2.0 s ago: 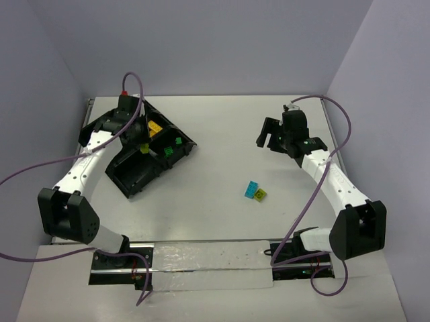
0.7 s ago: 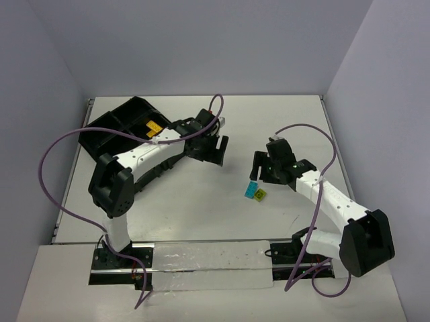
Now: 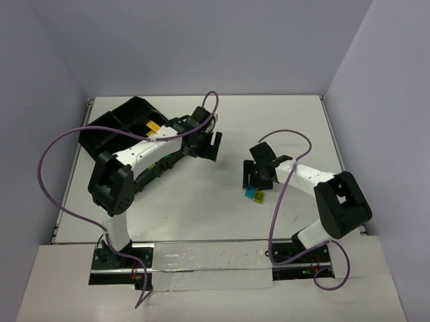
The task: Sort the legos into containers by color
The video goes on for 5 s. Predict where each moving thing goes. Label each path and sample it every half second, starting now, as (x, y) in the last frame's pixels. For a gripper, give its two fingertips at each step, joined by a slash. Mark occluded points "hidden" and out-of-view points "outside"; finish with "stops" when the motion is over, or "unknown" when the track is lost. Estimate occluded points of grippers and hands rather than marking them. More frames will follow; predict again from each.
cyan lego brick: (251, 190) (234, 188) (212, 175) (208, 173) (208, 173) (208, 173) (207, 175) (199, 181) (169, 152) (128, 135) (116, 145)
robot's left gripper: (197, 156)/(215, 160) (181, 144)/(200, 145) (180, 148)/(200, 148) (182, 152)/(203, 152) (189, 165)/(209, 168) (197, 169)/(217, 168) (195, 170)/(214, 168) (186, 183)/(204, 181) (195, 171)/(201, 171) (124, 134)/(129, 129) (115, 149)/(120, 143)
robot's right gripper: (243, 187)/(258, 188) (229, 182)/(237, 182) (207, 168)/(218, 167) (225, 167)/(240, 166) (248, 159)/(265, 161) (247, 162)/(263, 163) (246, 162)/(262, 164) stops

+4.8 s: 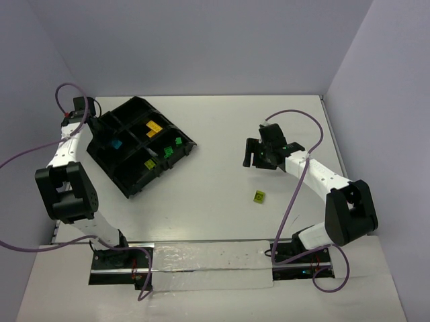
cyan lego brick: (115, 143) (117, 149) (120, 154) (120, 154) (120, 154) hidden (120, 154) stops
lime green sloped lego brick: (259, 197) (259, 197) (259, 197) (253, 193) (249, 188) (249, 188) (249, 188) hidden hidden hidden hidden
robot's left gripper: (113, 145)/(117, 140) (112, 154)/(124, 139) (134, 131)/(150, 120) (136, 130)/(153, 121) (142, 131)/(159, 123) (218, 158)/(233, 166) (247, 168)/(254, 181) (248, 175)/(253, 190) (248, 178)/(253, 192) (247, 183)/(249, 189) (223, 164)/(228, 168)
robot's right gripper: (244, 164)/(261, 166) (253, 167)/(269, 170) (252, 192)/(270, 196) (247, 196)/(250, 196) (226, 186)/(241, 185) (278, 153)/(293, 160) (290, 152)/(306, 160) (290, 152)/(306, 160) (290, 152)/(307, 160) (290, 152)/(307, 160) (292, 150)/(309, 158)

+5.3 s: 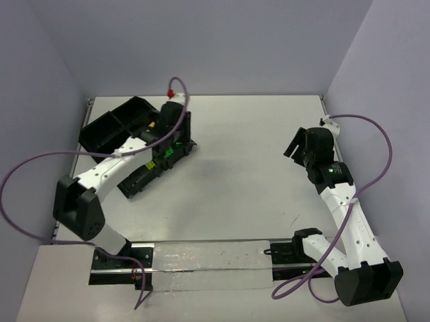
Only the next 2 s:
robot's left gripper: (182, 132)/(190, 132) (137, 154)/(143, 150) (130, 167)/(149, 157) (149, 130)/(171, 130) (181, 140)/(200, 148)
robot's right gripper: (290, 148)/(306, 156) (287, 147)/(303, 155) (283, 147)/(302, 157) (282, 146)/(303, 155) (279, 147)/(301, 155)

